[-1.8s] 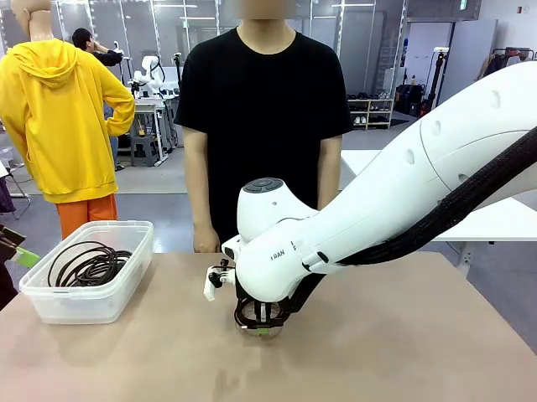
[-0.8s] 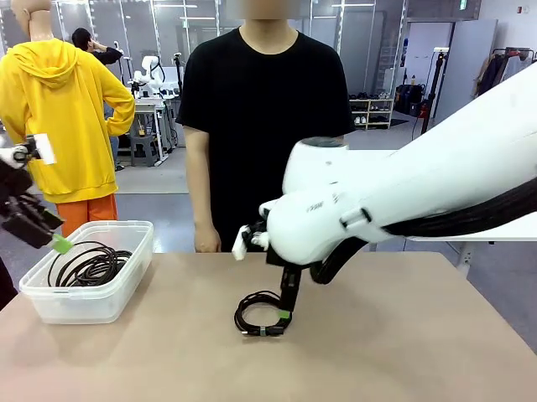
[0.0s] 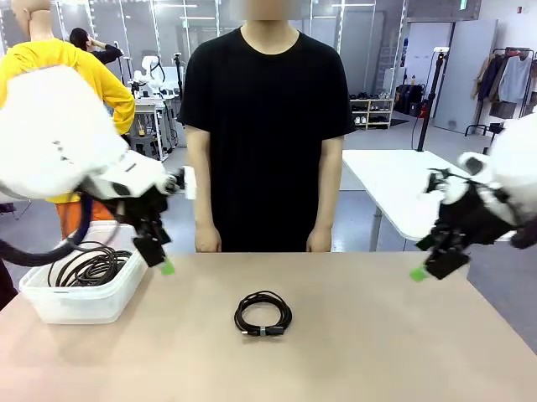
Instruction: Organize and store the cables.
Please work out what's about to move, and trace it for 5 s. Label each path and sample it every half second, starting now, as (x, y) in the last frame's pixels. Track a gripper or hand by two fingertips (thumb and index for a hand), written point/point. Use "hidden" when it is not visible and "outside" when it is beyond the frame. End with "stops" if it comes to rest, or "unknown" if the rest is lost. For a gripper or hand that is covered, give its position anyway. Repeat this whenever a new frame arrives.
robot's left gripper: (168, 270)/(167, 242) (228, 293)/(229, 264) (241, 307)/(245, 282) (249, 317)/(250, 292) (250, 317)/(250, 293) (252, 330)/(252, 303) (262, 351)/(259, 319) (257, 347)/(255, 315) (260, 344)/(260, 313) (263, 337)/(263, 332) (264, 334)/(264, 331)
robot's right gripper: (419, 249)/(412, 276) (479, 257)/(476, 282) (503, 259)/(501, 286) (499, 260)/(497, 287) stops

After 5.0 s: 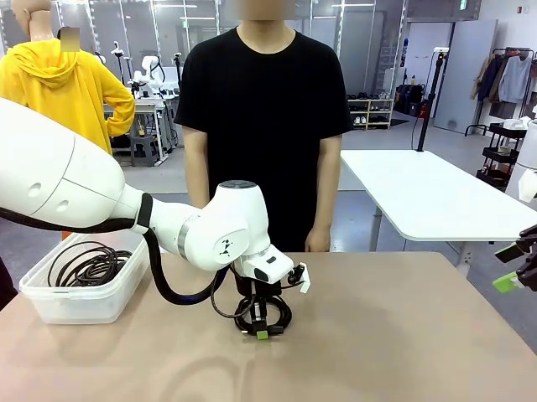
coiled black cable: (263, 314) (257, 307) (249, 269) (246, 262) (217, 242) (146, 231) (96, 229) (92, 250) (91, 262) (89, 269) (89, 269)
robot's left gripper: (264, 334)/(264, 331) (259, 329)/(259, 324) (245, 285)/(245, 280) (244, 283)/(245, 278) (225, 268)/(227, 263) (135, 253)/(138, 248) (84, 251)/(87, 246) (83, 269)/(86, 265) (83, 285)/(95, 261) (87, 274)/(99, 248) (87, 272)/(96, 246)

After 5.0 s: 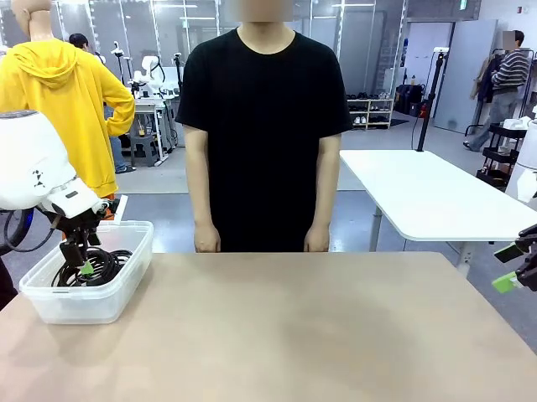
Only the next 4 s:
hand on the left: (218, 253)/(211, 262) (218, 253)/(211, 262) (218, 253)/(211, 262) (218, 252)/(211, 262) (217, 252)/(210, 261) (212, 252)/(206, 261) (204, 252)/(198, 262) (198, 253)/(192, 262) (197, 253)/(191, 262)
hand on the right: (306, 253)/(313, 262) (305, 253)/(312, 262) (305, 253)/(312, 262) (305, 252)/(312, 262) (304, 252)/(311, 261) (299, 252)/(306, 261) (292, 252)/(299, 262) (286, 253)/(293, 262) (285, 253)/(292, 262)
robot's left gripper: (87, 272)/(96, 246) (87, 274)/(97, 248) (88, 273)/(97, 247) (77, 245)/(77, 221) (15, 263)/(12, 236) (1, 259)/(0, 231) stops

